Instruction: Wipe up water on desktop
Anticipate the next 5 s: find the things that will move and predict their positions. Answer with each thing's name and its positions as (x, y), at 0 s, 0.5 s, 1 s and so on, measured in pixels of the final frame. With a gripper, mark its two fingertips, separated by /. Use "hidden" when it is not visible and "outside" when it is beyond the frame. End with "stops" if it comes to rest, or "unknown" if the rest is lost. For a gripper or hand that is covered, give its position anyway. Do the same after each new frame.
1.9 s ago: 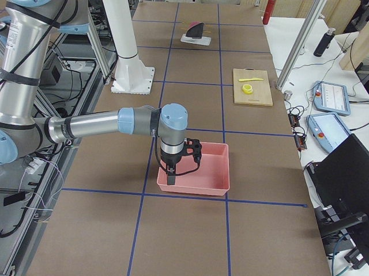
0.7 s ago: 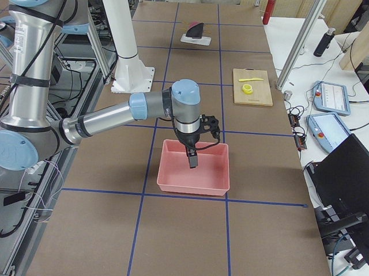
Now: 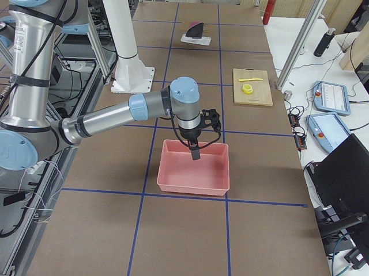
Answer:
grey and pink cloth: (195, 30) (195, 30) (196, 30) (196, 30) (197, 29) (203, 28) (211, 29) (210, 37) (210, 44) (205, 49) (204, 55)
left gripper: (196, 160)/(196, 158) (197, 149)/(197, 147) (197, 142)/(197, 141) (198, 141)/(198, 140) (198, 141)/(198, 139) (204, 129)/(204, 128) (210, 110)/(210, 109) (206, 88)/(208, 86) (203, 66)/(205, 64) (200, 58)/(202, 56) (201, 58)/(203, 57)
right gripper: outside outside (205, 19)/(206, 19) (203, 20)/(204, 19) (201, 20)/(202, 19) (206, 18)/(207, 18) (213, 18)/(214, 17) (212, 26)/(213, 25) (211, 33)/(212, 33) (204, 37)/(207, 36) (203, 35)/(207, 34)

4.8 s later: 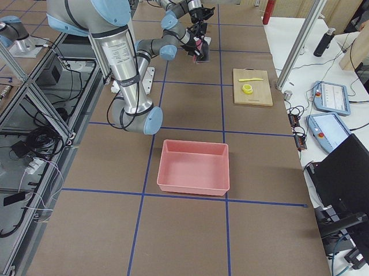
grey and pink cloth: (202, 51) (207, 63) (204, 80) (199, 98) (196, 111) (197, 94) (197, 86) (192, 107) (190, 114) (194, 91) (198, 74)
left gripper: (198, 56)/(200, 54) (205, 62)/(207, 60) (203, 79)/(204, 77) (199, 97)/(201, 96) (197, 110)/(198, 108) (197, 93)/(198, 92) (197, 86)/(198, 85) (193, 106)/(194, 105) (191, 113)/(192, 112) (193, 91)/(194, 89) (196, 74)/(197, 73)
right gripper: (199, 39)/(204, 38) (208, 30)/(212, 28) outside outside outside outside outside outside outside outside outside

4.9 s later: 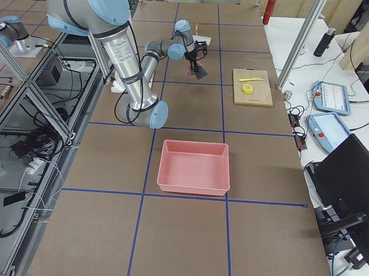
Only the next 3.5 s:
grey and pink cloth: (198, 71) (198, 100) (198, 128) (197, 150) (195, 164) (195, 170) stops
left gripper: (195, 71)/(197, 70) (197, 99)/(198, 97) (199, 127)/(200, 125) (190, 156)/(192, 154) (173, 187)/(174, 185) (167, 200)/(168, 198) stops

